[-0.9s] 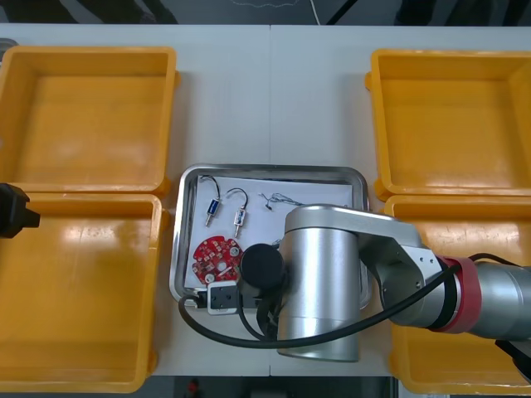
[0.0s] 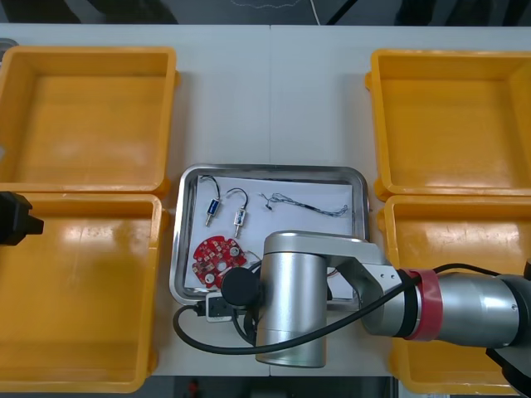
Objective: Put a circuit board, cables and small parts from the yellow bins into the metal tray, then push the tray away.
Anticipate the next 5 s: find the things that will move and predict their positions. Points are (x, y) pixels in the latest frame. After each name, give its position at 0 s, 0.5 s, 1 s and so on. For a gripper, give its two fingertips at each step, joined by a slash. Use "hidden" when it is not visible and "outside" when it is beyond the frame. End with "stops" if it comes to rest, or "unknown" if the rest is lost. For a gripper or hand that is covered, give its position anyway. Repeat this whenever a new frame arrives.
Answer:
metal tray: (270, 237) (267, 234) (270, 213) (273, 192) (273, 171) (272, 149) (270, 131) (269, 115) (267, 99) (272, 91) (273, 90)
round red circuit board: (218, 261) (215, 267) (218, 245) (222, 223) (222, 199) (221, 174) (221, 157) (222, 141) (222, 125) (227, 115) (228, 114)
small blue solenoid with wire: (212, 205) (204, 209) (209, 190) (213, 170) (215, 150) (216, 128) (216, 111) (216, 96) (216, 80) (221, 71) (222, 70)
small silver solenoid with wire: (240, 214) (231, 216) (235, 197) (240, 177) (241, 156) (241, 135) (241, 118) (241, 102) (241, 86) (245, 77) hidden
black and white cable: (304, 205) (293, 201) (296, 183) (298, 165) (299, 145) (299, 125) (297, 109) (295, 93) (293, 77) (299, 71) hidden
red multicolored cable: (300, 261) (296, 259) (298, 238) (300, 217) (299, 195) (296, 173) (294, 155) (293, 137) (292, 120) (296, 113) (297, 112)
robot's right gripper: (271, 320)/(270, 292) (272, 306)/(271, 296) (268, 288)/(267, 279) (273, 265)/(273, 257) (278, 240)/(278, 232) (274, 210)/(274, 203) (274, 185)/(274, 179) (266, 171)/(267, 164) (271, 154)/(271, 148) (275, 146)/(275, 140) (275, 154)/(277, 130)

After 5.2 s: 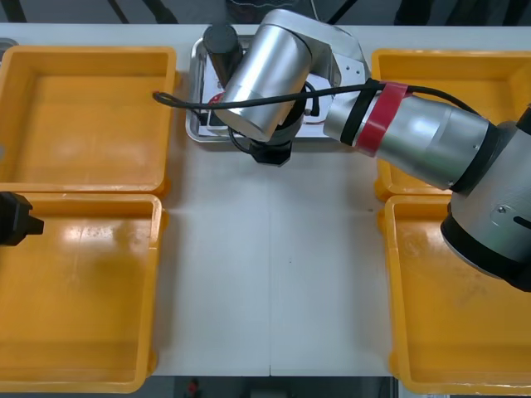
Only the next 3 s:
robot's right gripper: (271, 154)/(275, 129) (282, 166)/(289, 137) (302, 175)/(324, 155) (387, 185)/(416, 176) (491, 214)/(525, 215) (507, 235)/outside (505, 238)/outside

